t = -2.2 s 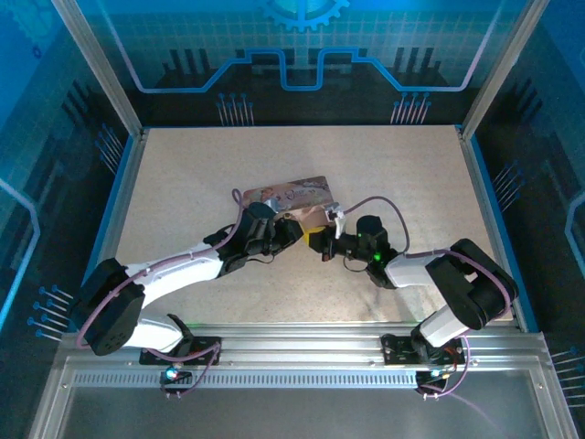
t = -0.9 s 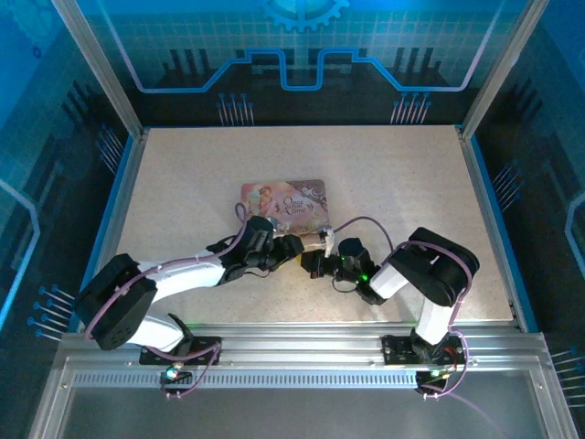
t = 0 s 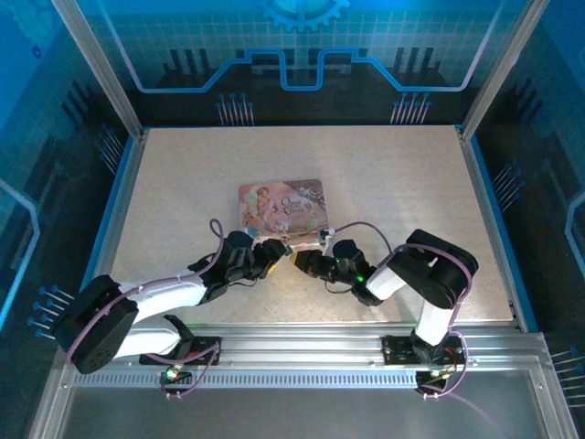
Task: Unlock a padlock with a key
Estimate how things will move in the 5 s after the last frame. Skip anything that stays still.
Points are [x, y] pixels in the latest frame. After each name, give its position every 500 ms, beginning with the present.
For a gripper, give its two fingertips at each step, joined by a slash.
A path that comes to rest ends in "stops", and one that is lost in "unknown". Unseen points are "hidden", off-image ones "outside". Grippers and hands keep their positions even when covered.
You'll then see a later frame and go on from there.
robot's left gripper: [277, 257]/[286, 247] [278, 255]/[285, 246] [282, 250]/[287, 244] [285, 247]/[287, 243] [285, 245]/[286, 244] [283, 247]/[284, 246] [281, 247]/[282, 246] [281, 250]/[282, 249] stops
robot's right gripper: [294, 253]/[294, 253] [293, 253]/[293, 253] [292, 253]/[293, 253] [292, 251]/[293, 251] [292, 249]/[295, 252] [300, 251]/[313, 250] [301, 267]/[323, 242] [298, 275]/[313, 243] [291, 265]/[299, 246] [289, 259]/[294, 249] [290, 253]/[292, 251]

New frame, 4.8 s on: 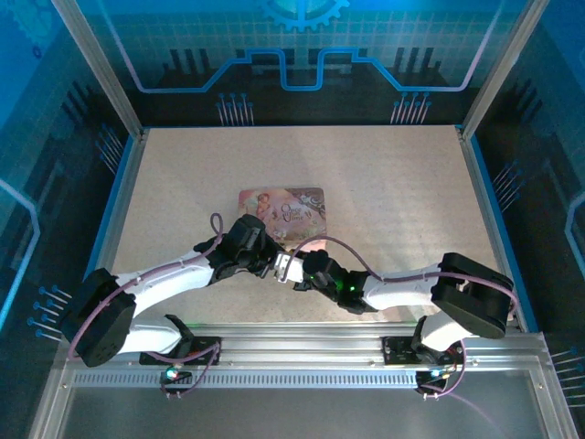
small metal key: hidden hidden hidden hidden hidden hidden [292, 267] [282, 265] [282, 265] [281, 261] [281, 258]
robot's left gripper: [283, 253]/[283, 252] [283, 252]/[284, 251] [284, 250]/[284, 249] [284, 249]/[285, 248] [286, 250]/[286, 249] [283, 253]/[287, 248] [269, 254]/[278, 243] [232, 241]/[255, 224] [228, 241]/[252, 226] [234, 248]/[252, 236] [235, 250]/[253, 237]
robot's right gripper: [290, 255]/[292, 250] [291, 252]/[291, 252] [292, 249]/[292, 249] [293, 248]/[294, 248] [295, 250]/[296, 250] [296, 254]/[296, 254] [302, 261]/[302, 261] [300, 261]/[307, 263] [301, 249]/[313, 250] [299, 236]/[312, 235] [298, 238]/[309, 236]

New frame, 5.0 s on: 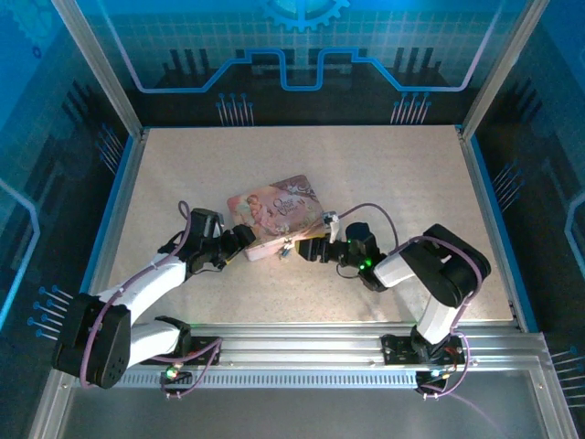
small blue padlock: [284, 252] [285, 251] [284, 249] [283, 247] [283, 246] [285, 245] [287, 244] [288, 243] [288, 243] [291, 242] [293, 242]
small metal key: [281, 258] [282, 256] [282, 254] [280, 253] [279, 251] [280, 249] [282, 248] [282, 248] [283, 248] [285, 247] [287, 246]
robot's right gripper: [298, 238]/[309, 236] [294, 242]/[301, 242] [292, 241]/[296, 241] [289, 238]/[292, 238] [290, 237]/[290, 237] [292, 236]/[292, 236] [295, 235]/[295, 235] [296, 235]/[296, 235] [297, 234]/[297, 234] [301, 234]/[301, 235] [302, 234]/[302, 234]

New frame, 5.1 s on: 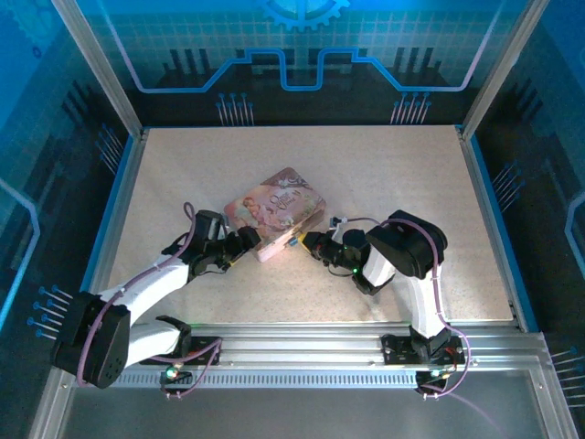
small blue padlock: [293, 241] [297, 241] [300, 240] [302, 239] [305, 238] [309, 236] [320, 237] [337, 255] [345, 267] [345, 269] [345, 272]
small metal key: [288, 246] [291, 245] [294, 244] [297, 243] [299, 243] [303, 241] [316, 242] [335, 260] [344, 273] [345, 276] [346, 280]
robot's left gripper: [240, 252]/[258, 239] [241, 251]/[259, 239] [242, 252]/[260, 239] [239, 252]/[258, 240] [248, 237]/[268, 227] [260, 233]/[281, 225] [262, 229]/[284, 222] [245, 231]/[270, 224] [241, 236]/[266, 229] [238, 235]/[263, 227] [218, 227]/[246, 218]
robot's right gripper: [303, 234]/[303, 234] [304, 233]/[304, 233] [310, 232]/[310, 232] [312, 231]/[312, 231] [313, 230]/[313, 230] [317, 225]/[317, 225] [328, 228]/[328, 228] [347, 243]/[347, 243] [351, 261]/[352, 261] [348, 262]/[353, 263] [358, 235]/[370, 236]

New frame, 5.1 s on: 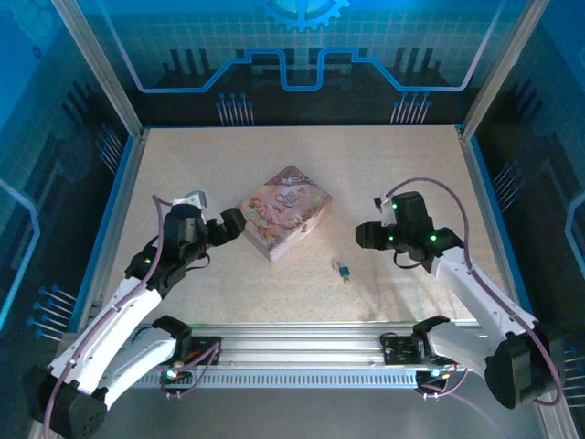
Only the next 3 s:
robot's left gripper: [208, 223]/[237, 214] [172, 211]/[206, 202] [174, 220]/[207, 215] [182, 216]/[214, 213] [191, 205]/[223, 206] [189, 201]/[220, 202] [190, 201]/[220, 202]
robot's right gripper: [363, 229]/[379, 230] [396, 210]/[430, 215] [390, 215]/[422, 218] [381, 206]/[411, 204] stops

